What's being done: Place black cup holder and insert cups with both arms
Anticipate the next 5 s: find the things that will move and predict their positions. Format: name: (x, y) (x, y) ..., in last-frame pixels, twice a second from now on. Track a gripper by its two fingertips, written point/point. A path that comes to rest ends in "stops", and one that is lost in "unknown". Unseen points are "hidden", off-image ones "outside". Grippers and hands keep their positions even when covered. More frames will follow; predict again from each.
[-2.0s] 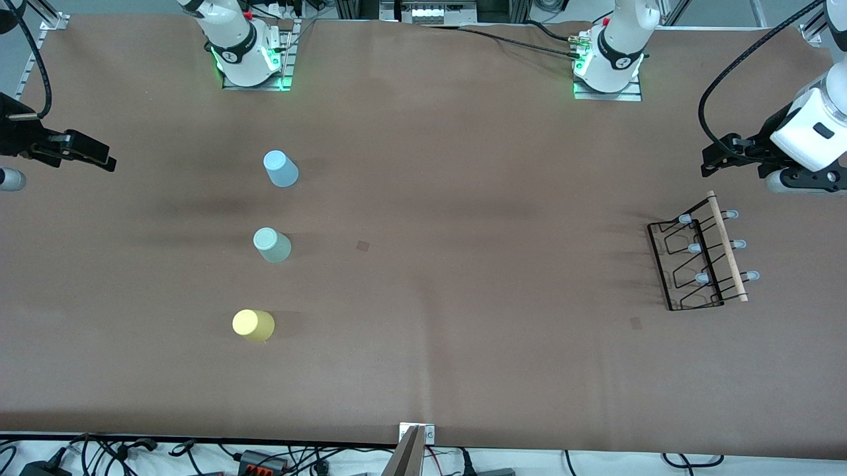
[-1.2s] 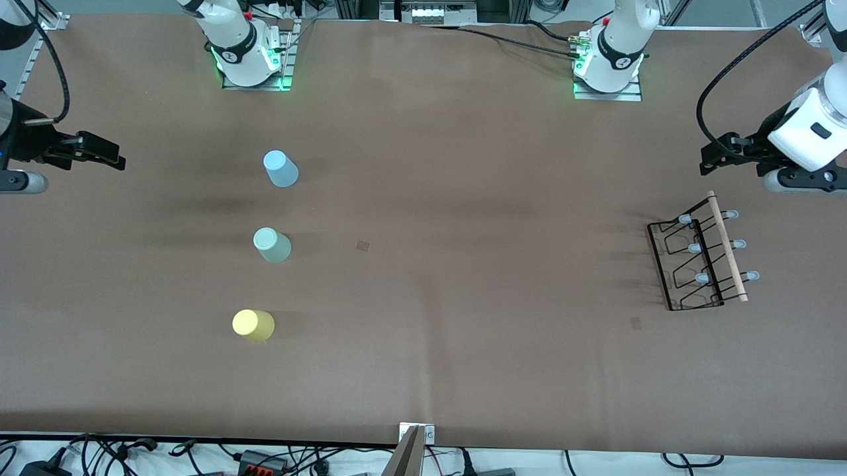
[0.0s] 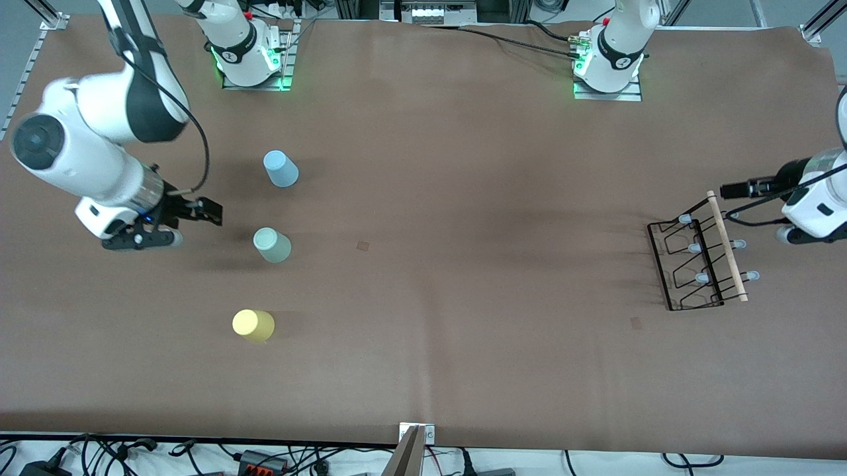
black wire cup holder with wooden handle: (700, 255) (700, 255) (700, 255) (698, 255) (637, 246) (577, 238) (494, 216) (475, 209) (472, 208) stops
pale green cup: (271, 245) (271, 245) (271, 245) (271, 245) (271, 246) (270, 247) (240, 227) (211, 200) (212, 197) (213, 197) (238, 189)
robot's left gripper: (723, 193)/(769, 188) (717, 244)/(758, 243) (710, 245)/(735, 245) (718, 246)/(725, 245) (708, 245)/(716, 246) (597, 228)/(604, 230) (498, 201)/(505, 202) (472, 195)/(479, 195) (468, 192)/(475, 193) (461, 194)/(486, 195) (510, 189)/(555, 188)
robot's right gripper: (178, 226)/(218, 223) (214, 242)/(251, 240) (235, 243)/(270, 242) (243, 246)/(277, 245) (251, 241)/(285, 241) (256, 243)/(280, 243) (225, 225)/(251, 224) (188, 190)/(218, 187) (190, 190)/(220, 187) (190, 189)/(220, 186) (221, 181)/(251, 182)

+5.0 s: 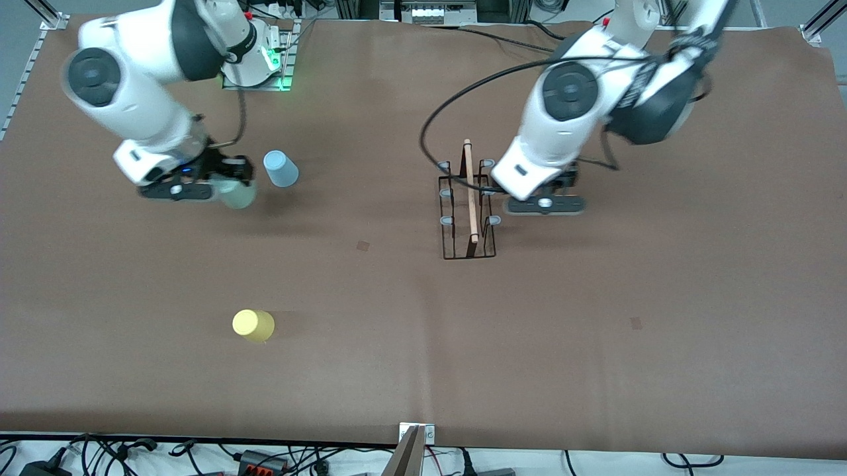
pale green cup: (234, 190) (335, 168) (405, 175) (428, 182) (432, 172) (437, 163) (441, 170) (444, 176) stops
robot's left gripper: (506, 189)/(550, 189) (628, 206)/(677, 209) (705, 200)/(754, 210) (735, 194)/(790, 206) (720, 184)/(773, 194) (723, 169)/(778, 178) stops
robot's right gripper: (217, 182)/(247, 183) (319, 157)/(347, 164) (397, 164)/(423, 174) (418, 173)/(444, 182) (427, 162)/(452, 172) (426, 151)/(451, 160) (429, 151)/(454, 159) (417, 158)/(451, 171) (324, 216)/(363, 223) (227, 268)/(267, 266) (218, 314)/(258, 307)

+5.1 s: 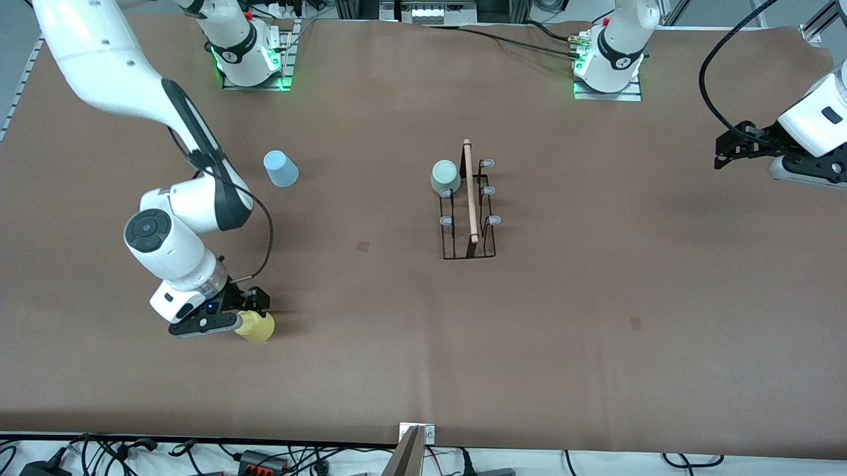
yellow cup: (253, 325) (251, 326) (255, 318) (294, 258) (366, 234) (415, 223) (436, 223) (450, 224) stops
robot's right gripper: (223, 321)/(261, 315) (229, 329)/(264, 322) (227, 326)/(254, 321) (262, 258)/(294, 256) (343, 229)/(373, 234) (399, 211)/(428, 216) (422, 222)/(450, 226) (433, 220)/(460, 223) (415, 226)/(454, 231) (288, 237)/(332, 245) (123, 213)/(173, 219)

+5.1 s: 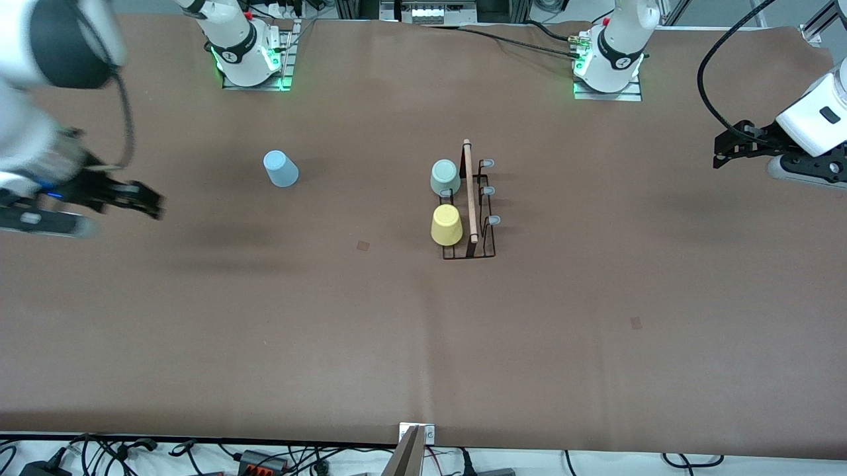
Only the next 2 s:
robot's right gripper: (107, 209)/(157, 215) (30, 161)/(84, 170) (41, 166)/(95, 171) (45, 166)/(100, 170) unknown

